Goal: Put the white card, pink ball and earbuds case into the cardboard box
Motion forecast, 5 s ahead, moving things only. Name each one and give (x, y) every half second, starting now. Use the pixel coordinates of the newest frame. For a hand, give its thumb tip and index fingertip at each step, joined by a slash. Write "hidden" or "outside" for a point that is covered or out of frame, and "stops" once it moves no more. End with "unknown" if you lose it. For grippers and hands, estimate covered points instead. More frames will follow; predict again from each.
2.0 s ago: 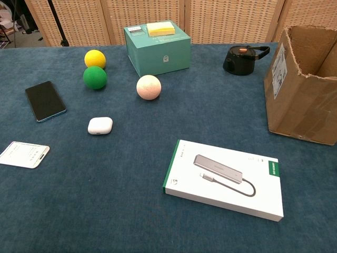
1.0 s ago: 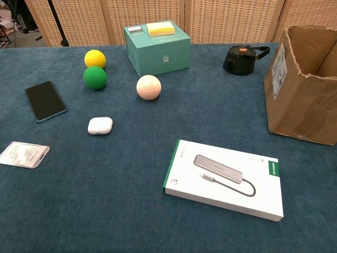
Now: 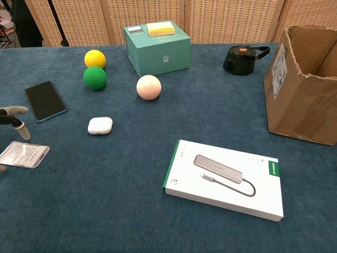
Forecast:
white card: (23, 155) (23, 155) (22, 158) (24, 147) (102, 96) (168, 129) (203, 151) (212, 173) stops
left robot hand: (5, 169)/(28, 138) (11, 170)/(32, 142) (11, 171)/(29, 145) (14, 161)/(34, 135) (92, 110)/(112, 83) (156, 142)/(176, 116) (189, 162)/(211, 134) (189, 170)/(220, 126) (152, 135)/(188, 72) outside outside

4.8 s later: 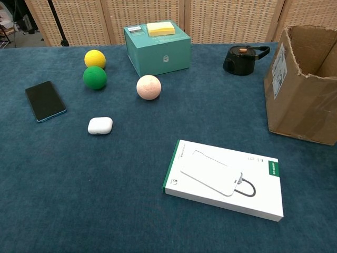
white card: (212, 173) (212, 173) (212, 173) (212, 173) (212, 173) (212, 173) (213, 174) (207, 146) (246, 56) (306, 14) (324, 32)
right robot hand: outside (287, 140)/(211, 91) (274, 160)/(203, 119) (260, 178)/(193, 144) (248, 186)/(184, 151) (242, 190)/(180, 156) (241, 189)/(185, 159) (235, 162)/(181, 132) (268, 76)/(223, 45) (319, 30)/(290, 2) (336, 47)/(310, 17)

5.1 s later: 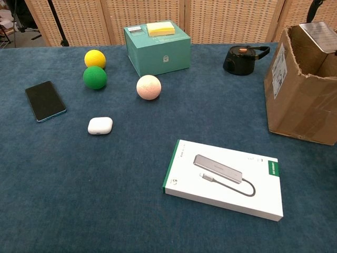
pink ball: (148, 87) (148, 87) (148, 87) (148, 87) (148, 87) (148, 87) (148, 87) (155, 89) (150, 63) hidden (319, 9)
right robot hand: (336, 53)/(309, 22) (336, 40)/(309, 1) outside outside (197, 72)/(157, 21) (165, 91)/(135, 50) (157, 104)/(135, 76) (153, 101)/(142, 88) (148, 76)/(135, 61) outside (319, 23)/(301, 3)

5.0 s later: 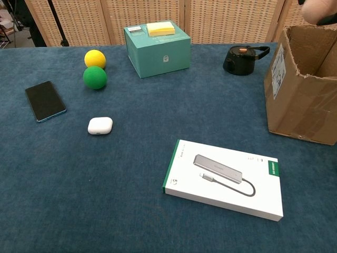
pink ball: (319, 9) (329, 42) hidden hidden hidden hidden hidden hidden hidden hidden hidden
white earbuds case: (100, 125) (100, 125) (100, 125) (100, 125) (100, 125) (100, 125) (100, 125) (98, 128) (104, 116) (170, 116) (210, 149)
left robot hand: outside outside outside outside (41, 120)/(69, 79) (89, 134)/(104, 105) (94, 137)/(106, 114) (97, 138)/(106, 120) (103, 126)/(113, 108) (162, 130)/(185, 110) (197, 159)/(226, 148)
right robot hand: (319, 23)/(301, 3) (330, 58)/(312, 40) outside outside outside outside outside outside outside outside outside

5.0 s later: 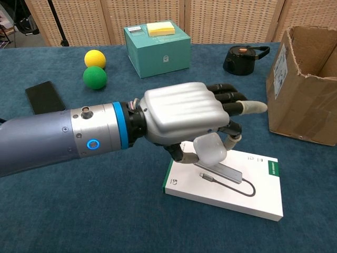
white earbuds case: (210, 149) (215, 165) (219, 174) (219, 174) (219, 174) (219, 174) (219, 174) (221, 176) (229, 160) (254, 63) (295, 13)
left robot hand: (197, 159)/(226, 148) (190, 148)/(245, 107) (142, 117)/(196, 52) (75, 81)/(107, 7) outside outside outside outside outside outside outside
right robot hand: outside outside outside outside outside (281, 168)/(215, 122) (251, 187)/(198, 153) (248, 193)/(205, 165) (242, 174)/(212, 150) (264, 79)/(239, 56) (301, 28)/(283, 6)

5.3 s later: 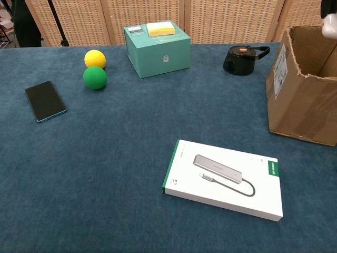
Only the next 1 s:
robot's right hand: (331, 15) (327, 24) outside

